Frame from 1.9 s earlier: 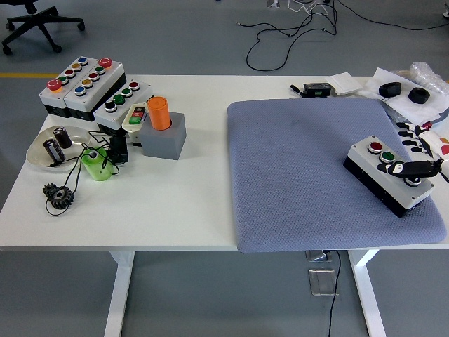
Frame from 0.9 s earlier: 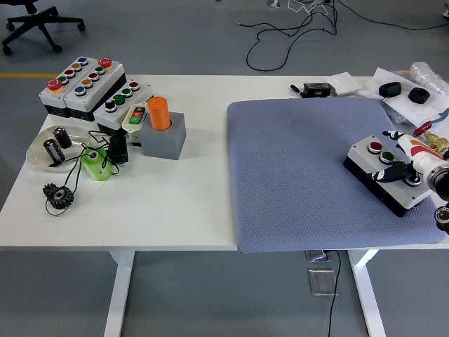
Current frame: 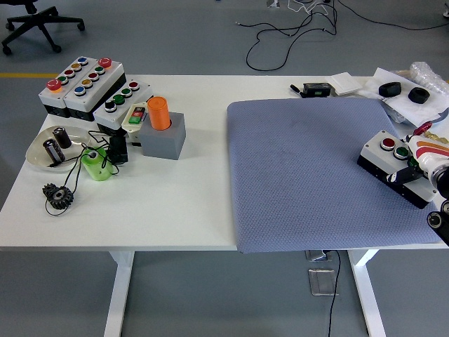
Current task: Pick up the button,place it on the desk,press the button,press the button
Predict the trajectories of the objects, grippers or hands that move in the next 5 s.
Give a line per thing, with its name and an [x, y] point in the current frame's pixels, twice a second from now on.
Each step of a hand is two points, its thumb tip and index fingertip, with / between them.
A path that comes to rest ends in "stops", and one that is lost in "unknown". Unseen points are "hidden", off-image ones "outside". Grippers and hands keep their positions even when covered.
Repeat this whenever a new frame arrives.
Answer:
white and black button box: [403, 168] [359, 160] [336, 182] [334, 190] [340, 189] [344, 188] [346, 188] [347, 188] [345, 185] stops
five-fingered robot hand: [384, 179]/[401, 140] [346, 175]/[353, 129] [328, 201]/[316, 156] [328, 209]/[308, 167] [335, 208]/[315, 166] [338, 207]/[319, 165] [341, 206]/[321, 165] [344, 206]/[322, 165] [337, 199]/[316, 155] [333, 187]/[315, 136] [351, 145]/[341, 103]

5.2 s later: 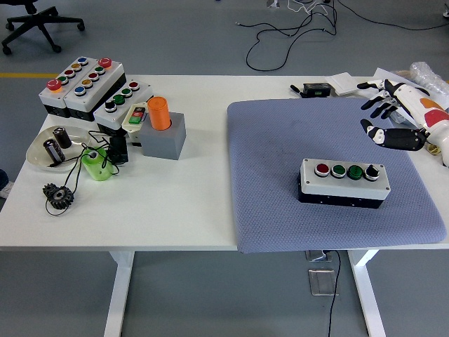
five-fingered robot hand: [363, 121]/[358, 86] [348, 163]/[333, 144] [345, 168]/[329, 155] [344, 171]/[328, 161] [342, 176]/[327, 166] [342, 176]/[327, 166] [340, 177]/[326, 167] [341, 175]/[326, 164] [343, 171]/[327, 160] [351, 173]/[335, 162] [354, 177]/[338, 167]

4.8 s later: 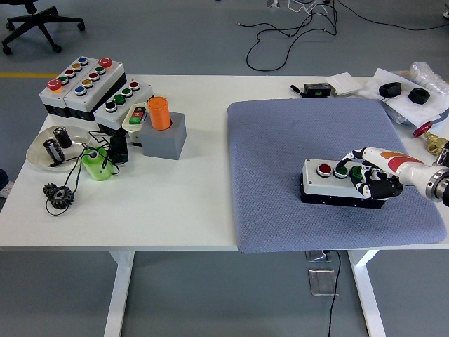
five-fingered robot hand: [353, 178]/[337, 168] [356, 177]/[340, 166] [357, 179]/[342, 167] [356, 184]/[342, 170] [365, 152]/[351, 135] outside outside outside outside outside outside

